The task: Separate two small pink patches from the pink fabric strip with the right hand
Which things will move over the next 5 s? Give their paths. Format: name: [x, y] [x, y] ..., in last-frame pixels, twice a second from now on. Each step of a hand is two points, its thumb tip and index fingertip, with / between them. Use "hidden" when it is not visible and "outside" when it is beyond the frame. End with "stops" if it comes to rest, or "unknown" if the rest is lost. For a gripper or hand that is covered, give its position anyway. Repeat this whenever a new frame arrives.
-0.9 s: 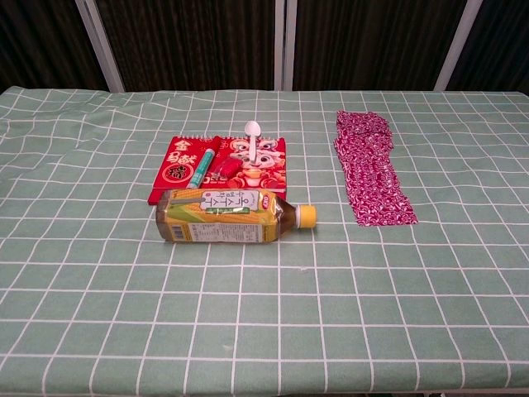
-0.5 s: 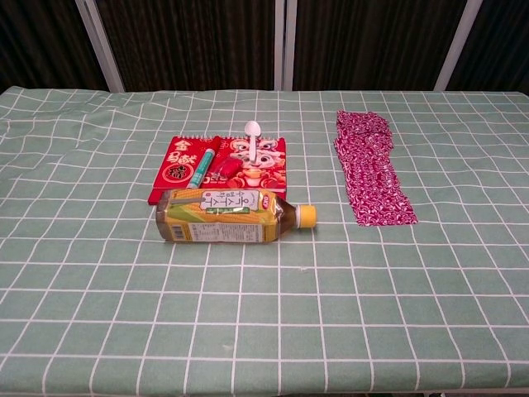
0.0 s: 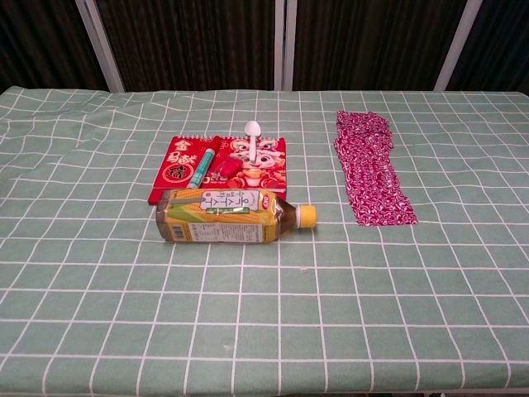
pink patterned patch: [384, 211] [384, 211] [384, 211] [384, 211] [391, 210] [422, 210] [467, 213] [484, 215] [490, 216] hidden hidden
pink patterned patch: [384, 207] [384, 207] [384, 207] [384, 207] [384, 207] [384, 207] [384, 207] [384, 207] [384, 207] [384, 210] [388, 224]
right robot hand: outside outside [522, 237]/[446, 184] [467, 242]/[402, 200] [459, 248]/[397, 209] [491, 253]/[426, 211] [523, 258]/[469, 215] [515, 245]/[454, 200] [480, 237]/[416, 194] [447, 246]/[387, 205] [457, 267]/[390, 221]

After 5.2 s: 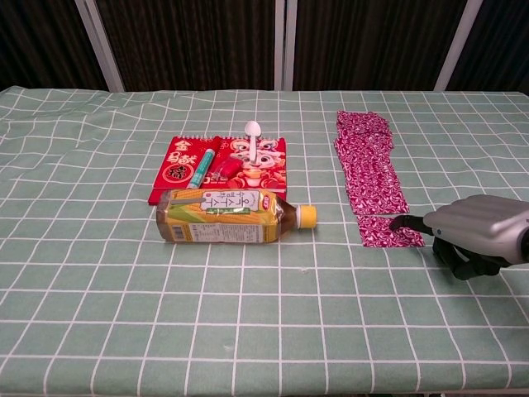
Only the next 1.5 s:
pink patterned patch: [390, 231] [372, 261] [367, 273] [369, 274]
right robot hand: [461, 275]/[391, 227] [455, 310]/[373, 256] [463, 265]/[382, 214] outside

